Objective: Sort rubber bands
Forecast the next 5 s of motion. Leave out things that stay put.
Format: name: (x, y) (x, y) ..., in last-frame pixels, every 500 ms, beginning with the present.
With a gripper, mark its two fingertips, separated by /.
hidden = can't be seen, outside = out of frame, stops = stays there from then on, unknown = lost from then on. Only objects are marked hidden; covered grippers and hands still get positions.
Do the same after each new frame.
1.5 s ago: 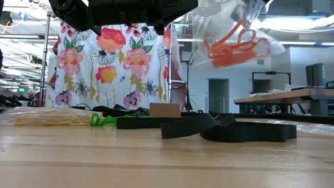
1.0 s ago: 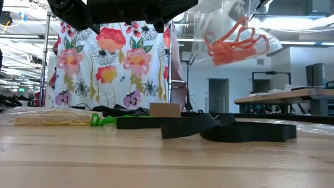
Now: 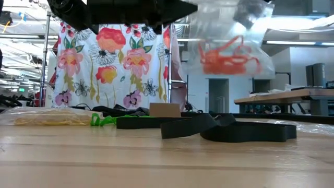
clear zipper bag of orange rubber bands: (230, 37) (225, 45) (221, 53) (219, 55) (220, 53) (222, 53) (221, 55) (219, 57) (221, 58) (224, 60) (226, 62)
robot's left gripper: (197, 7)/(197, 7) (197, 18)/(197, 18) (200, 15)/(200, 15) (200, 16)/(200, 16) (201, 14)/(201, 14) (201, 15)/(201, 15) (201, 15)/(201, 15) (201, 15)/(201, 15) (202, 12)/(202, 12) (200, 20)/(201, 16) (209, 21)/(214, 13)
robot's right gripper: (246, 4)/(240, 15) outside/(207, 3) (197, 2)/(193, 9) outside/(196, 2) (201, 7)/(197, 13) (200, 10)/(197, 15) (201, 15)/(200, 16) (204, 18)/(203, 19) (208, 25)/(207, 26) stops

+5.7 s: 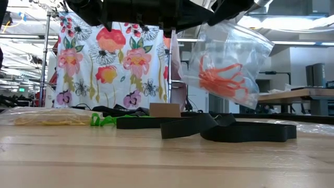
clear zipper bag of orange rubber bands: (229, 62) (231, 62) (230, 61) (240, 67) (239, 67) stops
robot's left gripper: (210, 18)/(213, 15) (211, 18)/(211, 18) (208, 15)/(208, 15) (208, 12)/(208, 12) (207, 14)/(207, 14) (204, 20)/(208, 14) (211, 23)/(217, 17) (209, 25)/(215, 20) (212, 23)/(212, 23) (212, 23)/(212, 23) (207, 9)/(207, 9)
robot's right gripper: (210, 24)/(209, 24) (211, 25)/(210, 26) (211, 25)/(211, 26) (217, 32)/(216, 32) (215, 32)/(214, 33) (215, 32)/(214, 32) (215, 31)/(214, 32) (214, 29)/(213, 30) (213, 29)/(212, 30) (215, 30)/(214, 31) (217, 34)/(216, 35)

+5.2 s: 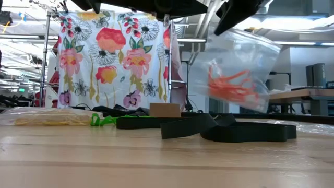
robot's left gripper: (207, 10)/(207, 10) (202, 24)/(207, 22) (210, 21)/(217, 13) (211, 23)/(219, 18) (215, 24)/(215, 24) (212, 22)/(212, 22) (209, 20)/(209, 20) (202, 1)/(202, 1) (198, 13)/(199, 13) (209, 30)/(219, 28) (209, 30)/(219, 26)
robot's right gripper: (217, 33)/(216, 33) (216, 32)/(215, 33) (215, 31)/(215, 32) (216, 31)/(215, 32) (216, 31)/(215, 31) (216, 30)/(215, 31) (218, 32)/(217, 33) (224, 39)/(223, 40) (221, 38)/(220, 39) stops

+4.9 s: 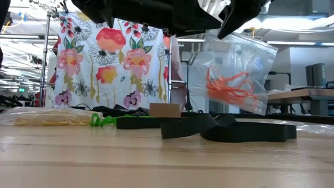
clear zipper bag of orange rubber bands: (235, 70) (229, 67) (230, 67) (228, 67) (213, 62) (201, 54) (190, 46) (184, 42) (186, 35) (184, 38) (171, 39)
robot's left gripper: (209, 30)/(220, 26) (212, 29)/(217, 27) (215, 26)/(215, 26) (216, 24)/(216, 24) (212, 12)/(212, 12) (202, 3)/(202, 3) outside outside outside outside outside
robot's right gripper: (220, 36)/(219, 37) (215, 33)/(214, 33) (216, 34)/(216, 34) (220, 36)/(219, 36) (223, 39)/(222, 39) (224, 40)/(223, 40) (223, 40)/(223, 40) (224, 40)/(223, 40) (211, 24)/(209, 25) (211, 18)/(209, 19) (225, 25)/(220, 27)

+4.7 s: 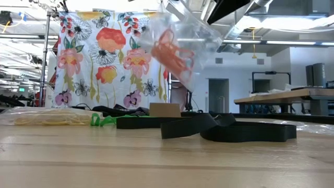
clear zipper bag of orange rubber bands: (182, 42) (164, 38) (180, 34) (195, 31) (197, 30) (190, 30) (188, 32) (194, 39) (208, 63) (210, 66) (207, 64)
robot's left gripper: outside outside outside outside outside outside outside (175, 0)/outside (182, 4)/outside (208, 39)/(214, 35) (205, 44)/(210, 42)
robot's right gripper: (212, 20)/(208, 22) (244, 35)/(239, 36) (233, 31)/(231, 34) (220, 24)/(215, 28) (226, 53)/(223, 53) (223, 40)/(220, 43) (224, 31)/(220, 34) (220, 34)/(220, 34) (220, 37)/(220, 37) (223, 40)/(223, 40) (223, 41)/(223, 41)

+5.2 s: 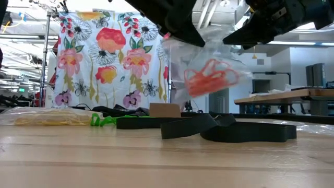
clear zipper bag of orange rubber bands: (206, 64) (176, 55) (113, 58) (45, 76) (31, 83) (23, 91) (35, 95) (38, 100) (35, 108) (34, 112) (34, 112)
robot's left gripper: (202, 45)/(203, 45) (198, 47)/(198, 47) (137, 18)/(137, 18) (51, 51)/(51, 51) outside (32, 71)/(32, 71) (59, 75)/(59, 75) (62, 73)/(61, 75) (71, 58)/(72, 60) (94, 89)/(94, 90) (102, 110)/(103, 112)
robot's right gripper: (223, 41)/(223, 41) (225, 42)/(222, 47) (237, 52)/(232, 57) (230, 56)/(228, 60) (224, 52)/(222, 56) stops

